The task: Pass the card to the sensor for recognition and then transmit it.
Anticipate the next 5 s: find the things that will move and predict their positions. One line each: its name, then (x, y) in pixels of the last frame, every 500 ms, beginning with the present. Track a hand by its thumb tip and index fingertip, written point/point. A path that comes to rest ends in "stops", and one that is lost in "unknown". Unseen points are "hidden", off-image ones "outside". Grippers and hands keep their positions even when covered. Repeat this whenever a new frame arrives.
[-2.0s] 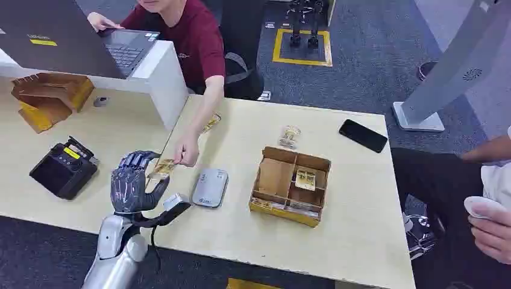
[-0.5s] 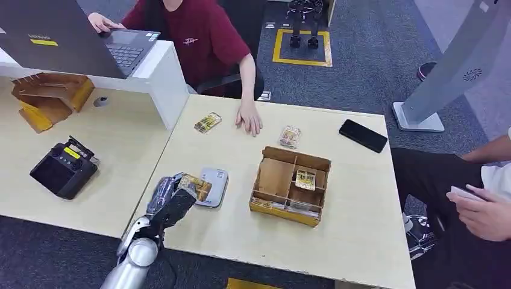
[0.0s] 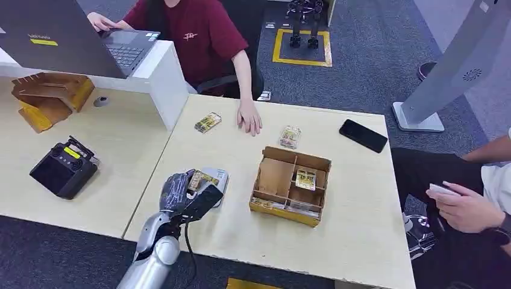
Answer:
yellow printed card: (203, 181) (201, 182) (199, 182) (198, 183) (203, 184) (207, 186) (209, 189) (210, 191) (210, 192) (212, 174) (184, 121)
robot hand: (194, 186)/(194, 171) (195, 186)/(193, 171) (196, 186)/(193, 171) (197, 186)/(194, 172) (205, 185)/(200, 174) (208, 184)/(204, 175) (210, 186)/(205, 177) (210, 188)/(205, 178) (210, 189)/(205, 180) (203, 176)/(201, 164) (173, 122)/(167, 110)
right hand of person in red: (239, 125)/(247, 133) (239, 126)/(247, 133) (240, 127)/(247, 133) (240, 128)/(247, 133) (240, 128)/(247, 133) (241, 128)/(247, 133) (241, 128)/(247, 133) (241, 128)/(247, 133) (241, 128)/(247, 133) (241, 128)/(247, 133) (230, 111)/(238, 124)
hand of person wearing watch: (443, 182)/(426, 192) (435, 184)/(420, 194) (427, 186)/(413, 196) (420, 188)/(406, 197) (417, 189)/(403, 198) (414, 192)/(401, 200) (411, 195)/(401, 204) (415, 189)/(403, 197) (421, 181)/(406, 188) (464, 152)/(442, 160) (438, 133)/(418, 142)

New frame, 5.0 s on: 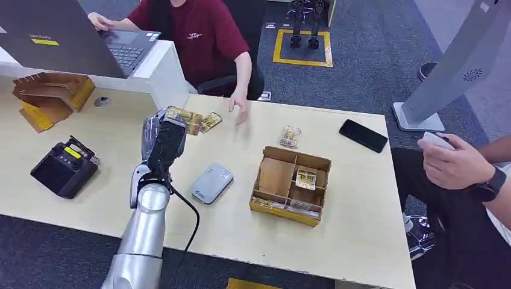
yellow printed card: (184, 121) (163, 93) (169, 93) (204, 106) (208, 115) stops
robot hand: (173, 122)/(167, 110) (154, 95)/(147, 82) (160, 95)/(148, 76) (191, 118)/(156, 82) (224, 211)/(213, 163) (248, 246)/(249, 198) (259, 236)/(260, 191) (255, 226)/(252, 181) (253, 226)/(249, 182) (256, 226)/(251, 182) (254, 222)/(247, 179)
left hand of person in red: (117, 26)/(109, 30) (108, 25)/(103, 29) (105, 24)/(99, 27) (99, 25)/(90, 22) (108, 26)/(98, 27) (111, 26)/(101, 29) stops
right hand of person in red: (230, 111)/(238, 124) (194, 88)/(178, 97) (183, 93)/(183, 107) (211, 101)/(212, 109) (214, 109)/(219, 116) (213, 112)/(220, 118) (209, 112)/(215, 119) (207, 112)/(212, 120) (208, 110)/(213, 117) stops
hand of person wearing watch: (438, 133)/(418, 142) (437, 129)/(417, 137) (450, 132)/(426, 140) outside outside (489, 180)/(487, 194) (473, 182)/(472, 196) (459, 186)/(458, 200) (452, 184)/(452, 197) (445, 181)/(444, 193) (430, 181)/(430, 193)

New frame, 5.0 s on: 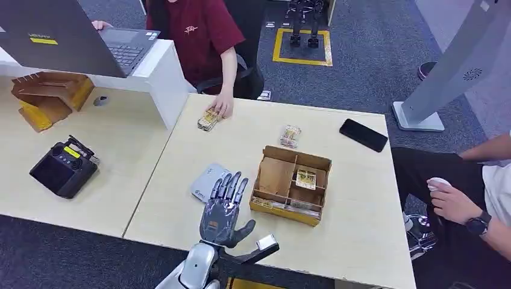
robot hand: (254, 222)/(247, 179) (258, 228)/(254, 185) (264, 228)/(259, 185) (262, 222)/(255, 180) (259, 220)/(252, 177) (260, 219)/(253, 176) (261, 219)/(255, 176) (262, 222)/(257, 179) (260, 219)/(256, 189) (256, 212)/(255, 200) (256, 210)/(254, 201)
hand of person wearing watch: (430, 181)/(430, 193) (435, 174)/(434, 186) (431, 170)/(430, 182) (425, 170)/(426, 181) (426, 165)/(427, 177) (426, 162)/(427, 174) (426, 159)/(426, 171) (424, 160)/(424, 171) (423, 163)/(423, 173) (426, 164)/(426, 173) (430, 162)/(430, 172)

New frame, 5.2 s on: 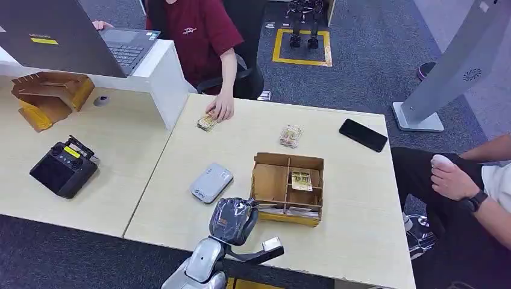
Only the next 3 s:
yellow printed card: (263, 205) (262, 196) (254, 178) (233, 149) (211, 123) (192, 117) (182, 117)
robot hand: (255, 210)/(254, 202) (254, 199)/(251, 191) (246, 181)/(242, 173) (227, 154)/(220, 146) (204, 127)/(196, 120) (183, 120)/(175, 112) (176, 121)/(168, 113)
right hand of person in red: (206, 112)/(214, 118) (207, 109)/(213, 117) (207, 107)/(214, 117) (207, 104)/(215, 117) (205, 99)/(216, 114) (195, 100)/(205, 114) (187, 108)/(190, 121)
hand of person wearing watch: (432, 161)/(432, 171) (442, 155)/(440, 164) (439, 149)/(437, 158) (416, 144)/(416, 153) (396, 142)/(397, 151) stops

